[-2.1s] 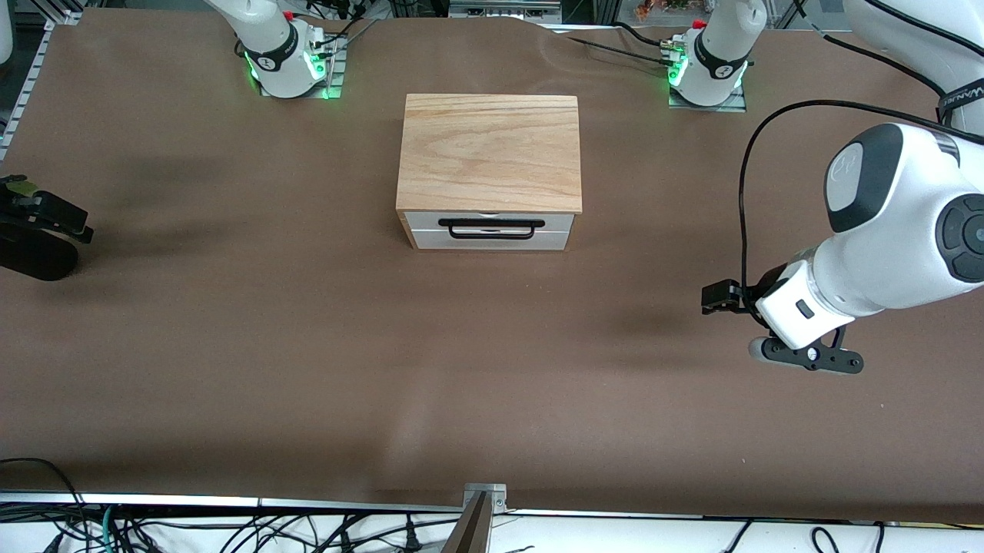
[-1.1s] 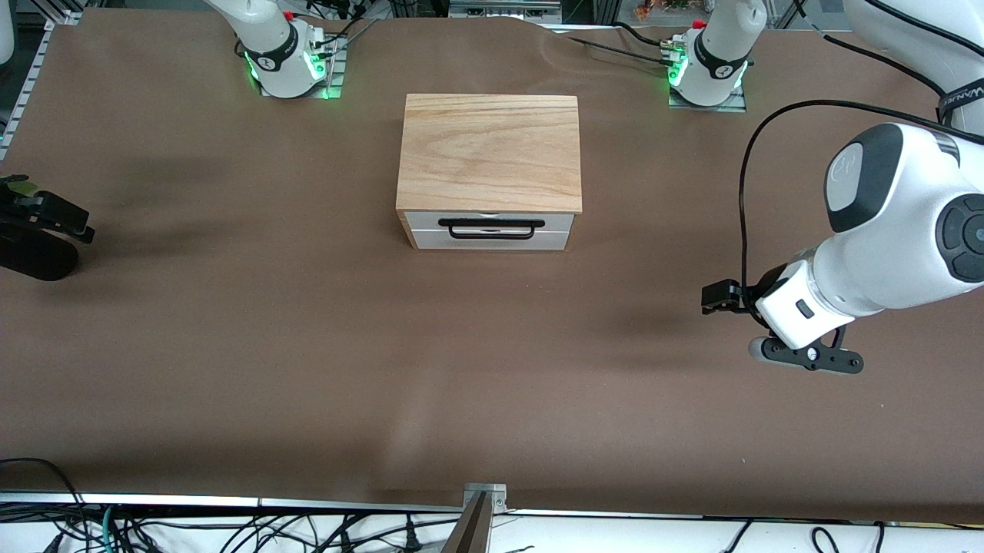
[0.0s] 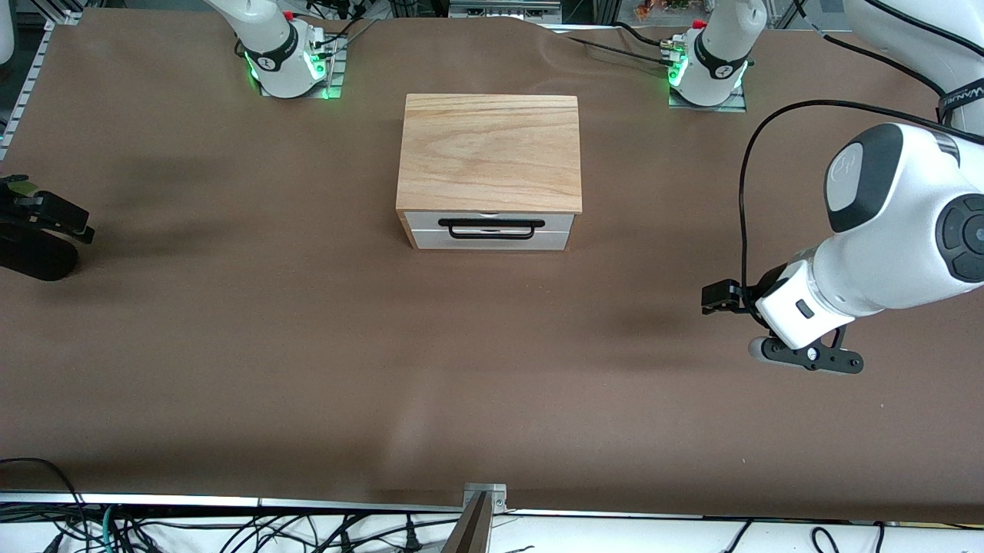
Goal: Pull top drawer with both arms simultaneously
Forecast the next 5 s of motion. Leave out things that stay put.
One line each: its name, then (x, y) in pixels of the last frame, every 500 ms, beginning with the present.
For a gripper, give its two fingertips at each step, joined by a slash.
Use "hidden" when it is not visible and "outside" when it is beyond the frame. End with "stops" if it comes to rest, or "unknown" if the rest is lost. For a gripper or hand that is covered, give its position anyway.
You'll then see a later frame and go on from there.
robot's left gripper: (705, 307)/(759, 316) (705, 307)/(759, 316) (705, 307)/(759, 316) (708, 308)/(762, 317) (740, 286)/(800, 295) (662, 240)/(716, 257) (562, 250)/(603, 267) (537, 244)/(564, 263) (526, 228)/(538, 249) (520, 232)/(527, 244) (519, 234)/(522, 239)
robot's right gripper: (23, 236)/(88, 238) (23, 236)/(88, 238) (28, 236)/(94, 238) (67, 243)/(132, 241) (140, 265)/(197, 259) (200, 268)/(246, 260) (260, 274)/(287, 267) (327, 273)/(333, 267) (405, 271)/(405, 260) (444, 255)/(443, 238) (459, 234)/(457, 214)

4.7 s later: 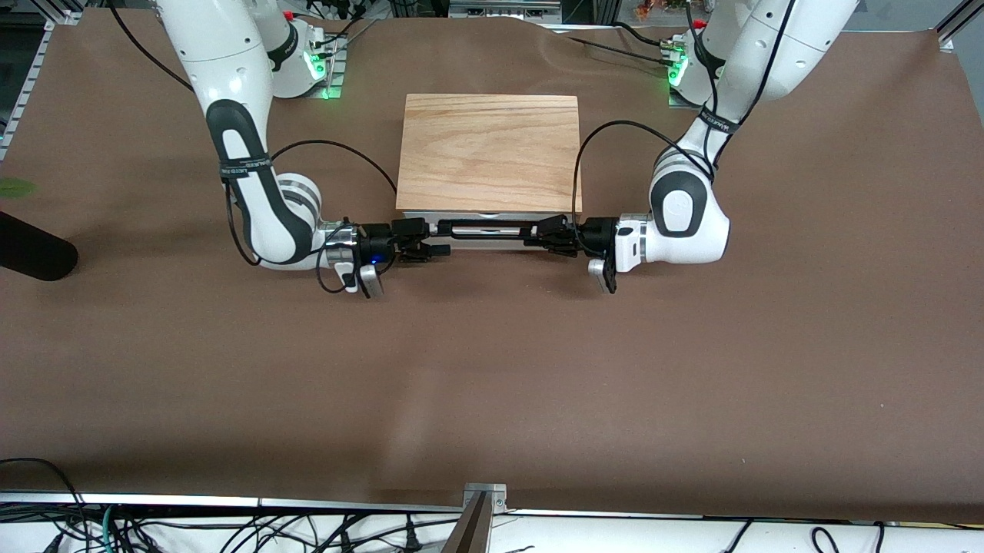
white-fronted wooden drawer with black handle: (490, 167) (490, 167) (490, 167) (490, 168) (490, 173) (489, 186) (488, 202) (487, 219) (486, 235) stops
robot's left gripper: (519, 234)/(523, 241) (519, 234)/(522, 239) (519, 234)/(522, 239) (519, 234)/(522, 239) (519, 237)/(522, 241) (518, 251)/(521, 254) (517, 273)/(520, 277) (516, 293)/(519, 296) (511, 302)/(516, 306) (512, 299)/(524, 311) (525, 297)/(541, 315)
robot's right gripper: (453, 247)/(453, 229) (458, 233)/(456, 214) (462, 229)/(461, 222) (462, 230)/(461, 223) (462, 231)/(461, 228) (460, 245)/(460, 242) (458, 267)/(458, 264) (456, 287)/(456, 284) (454, 301)/(453, 298) (432, 327)/(430, 317) (405, 342)/(411, 325)

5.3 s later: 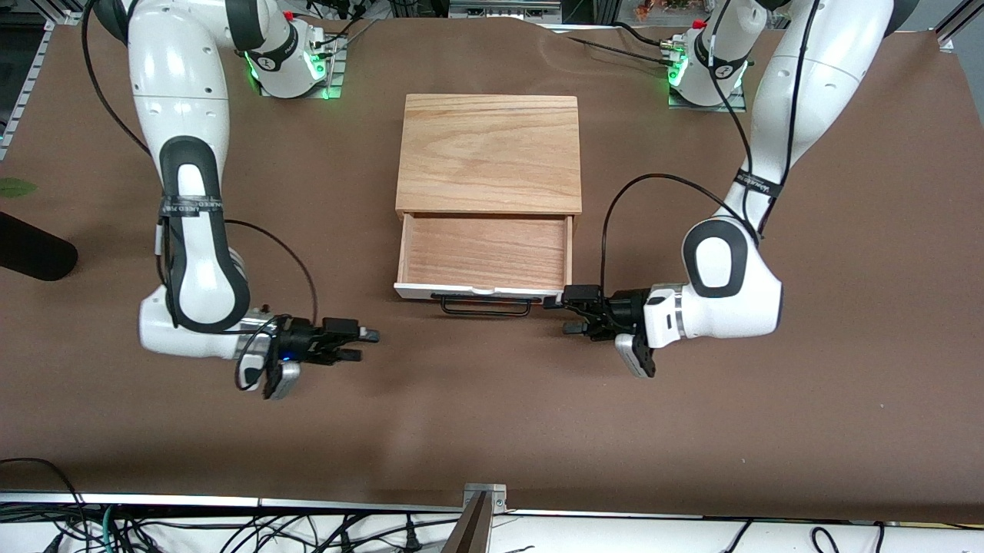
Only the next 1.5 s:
robot's left gripper: (543, 304)/(561, 326) (603, 304)/(626, 329) (672, 281)/(705, 311) (756, 243)/(806, 272)
robot's right gripper: (363, 355)/(379, 337) (290, 364)/(324, 355) (203, 341)/(251, 336) (75, 299)/(133, 300)

